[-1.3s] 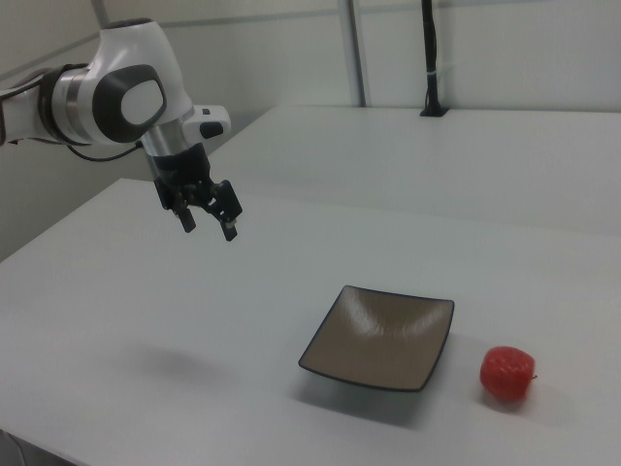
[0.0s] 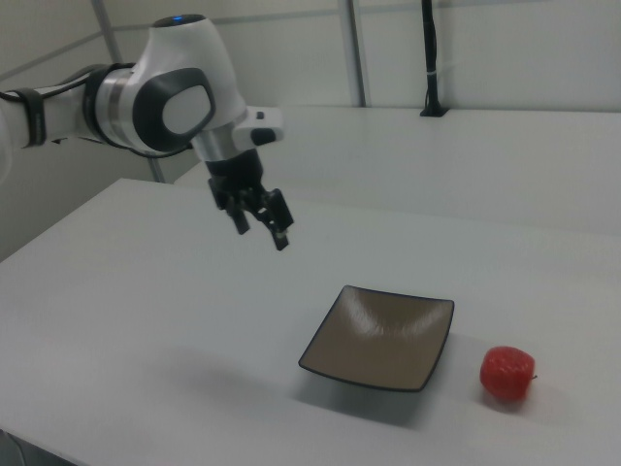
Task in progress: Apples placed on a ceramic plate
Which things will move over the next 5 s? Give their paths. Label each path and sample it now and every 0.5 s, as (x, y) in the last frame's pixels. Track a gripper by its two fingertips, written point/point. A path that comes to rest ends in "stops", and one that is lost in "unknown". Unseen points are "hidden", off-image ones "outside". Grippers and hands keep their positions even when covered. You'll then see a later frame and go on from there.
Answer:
red apple: (507, 374) (507, 374) (507, 374) (507, 374) (507, 374) (510, 370) (515, 359) (475, 307) (445, 297) (421, 314) (397, 331)
gripper: (279, 246)/(243, 233) (357, 268)/(331, 240) (440, 317)/(427, 274) (499, 357)/(496, 305) (507, 383)/(507, 332) (507, 394)/(506, 349) (513, 380)/(512, 340) (488, 317)/(486, 280) (418, 309)/(418, 277) (394, 318)/(394, 278) (388, 317)/(384, 279)

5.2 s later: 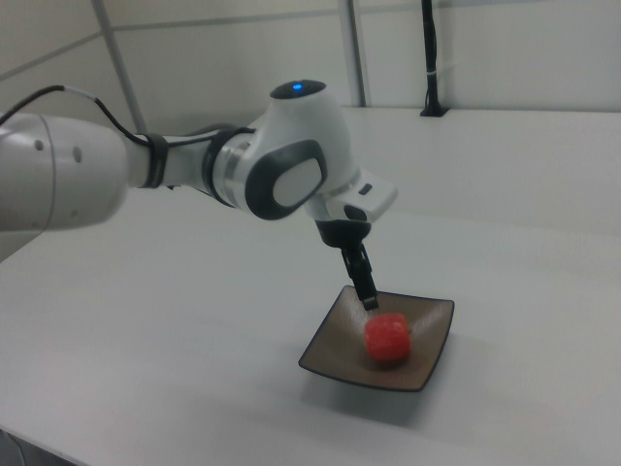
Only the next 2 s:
gripper: (376, 308)/(365, 273) (325, 277)/(298, 255) (285, 257)/(243, 249) (267, 252)/(225, 242) (264, 252)/(222, 243)

